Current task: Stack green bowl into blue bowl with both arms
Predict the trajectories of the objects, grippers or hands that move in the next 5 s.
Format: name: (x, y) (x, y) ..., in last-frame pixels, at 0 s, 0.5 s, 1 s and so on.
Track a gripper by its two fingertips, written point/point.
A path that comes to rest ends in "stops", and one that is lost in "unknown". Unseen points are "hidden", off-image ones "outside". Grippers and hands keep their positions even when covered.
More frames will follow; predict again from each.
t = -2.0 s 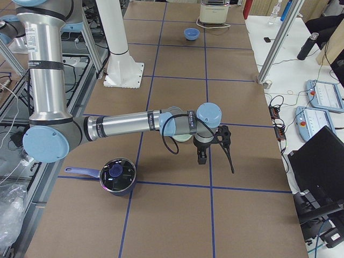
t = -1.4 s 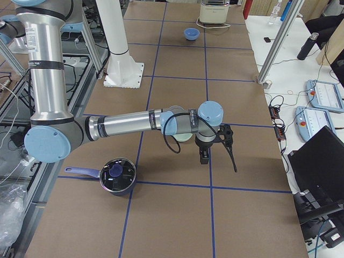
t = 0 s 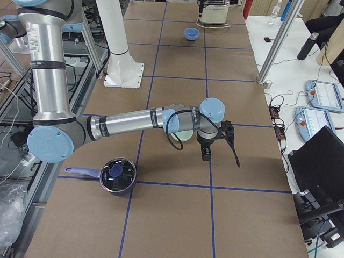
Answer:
blue bowl: (191, 34) (191, 34) (191, 34) (192, 34) (192, 34) (193, 38) (194, 43) (195, 49) (192, 57) (188, 65) (187, 70)
robot's left gripper: (200, 13)/(199, 17) (198, 20)/(197, 24) (192, 26)/(192, 30) (190, 30)/(190, 32) (190, 31)/(190, 32) (193, 31)/(193, 31) (196, 35)/(196, 35) (193, 45)/(193, 45) (187, 55)/(187, 55) (184, 63)/(184, 63) (181, 67)/(181, 67)
robot's right gripper: (201, 140)/(204, 158) (201, 140)/(204, 158) (200, 141)/(202, 158) (199, 141)/(202, 158) (199, 141)/(201, 159) (199, 142)/(201, 159) (199, 142)/(201, 160) (198, 142)/(201, 160) (198, 143)/(200, 161) (196, 142)/(198, 160) (195, 142)/(197, 159)

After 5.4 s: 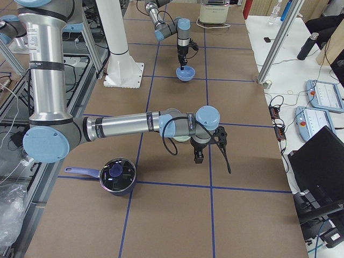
robot's left gripper: (181, 70)/(181, 70) (184, 70)/(184, 71) (184, 71)/(184, 71) (185, 67)/(187, 70) (191, 52)/(194, 56) (199, 37)/(200, 42) (200, 32)/(200, 37) stops
robot's right gripper: (194, 142)/(196, 159) (194, 142)/(196, 159) (194, 142)/(196, 159) (192, 141)/(196, 159) (186, 135)/(189, 153) (181, 135)/(185, 149) (186, 133)/(189, 146) (189, 132)/(192, 146) (188, 130)/(191, 143) (187, 131)/(189, 141) (186, 132)/(188, 140)

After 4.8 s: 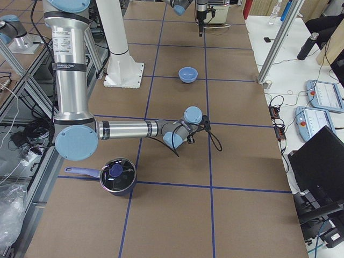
green bowl: hidden hidden hidden (182, 124) (183, 121) (186, 114) (191, 100) (197, 85) (196, 78) (193, 74) (189, 70)
robot's left gripper: (200, 32)/(200, 37) (200, 32)/(200, 37) (200, 32)/(200, 37) (200, 32)/(200, 37) (200, 32)/(200, 37) (200, 32)/(200, 37) (203, 27)/(203, 32) (205, 23)/(204, 28) stops
robot's right gripper: (186, 131)/(189, 140) (186, 135)/(187, 138) (186, 135)/(187, 137) (186, 135)/(187, 137) (187, 134)/(187, 135) (190, 127)/(190, 128) (197, 113)/(197, 113) (200, 93)/(200, 94) (195, 81)/(195, 81) (192, 76)/(192, 77) (190, 75)/(190, 76)

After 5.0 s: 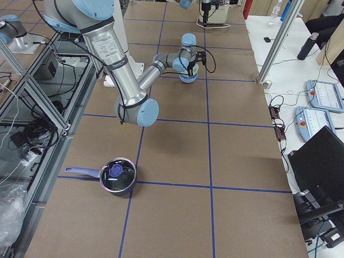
robot's right gripper: (190, 75)/(190, 76) (190, 75)/(190, 76) (190, 76)/(190, 76) (189, 77)/(189, 77) (190, 78)/(190, 78) (190, 77)/(190, 78) (189, 78)/(190, 79) (189, 79)/(189, 80) (189, 78)/(189, 80) (190, 74)/(191, 82) (200, 66)/(202, 77)

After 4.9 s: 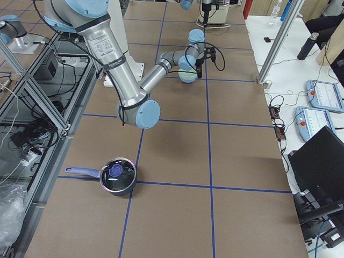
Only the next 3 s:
robot's left gripper: (206, 22)/(204, 27) (206, 21)/(205, 26) (210, 13)/(207, 18) (208, 4)/(206, 8) outside/(199, 4) outside/(194, 4) outside/(190, 1)
robot's right gripper: (198, 67)/(199, 78) (209, 73)/(210, 86) (212, 102)/(215, 115) (204, 124)/(205, 140) (190, 150)/(191, 167) (178, 167)/(177, 185) (172, 170)/(171, 189)

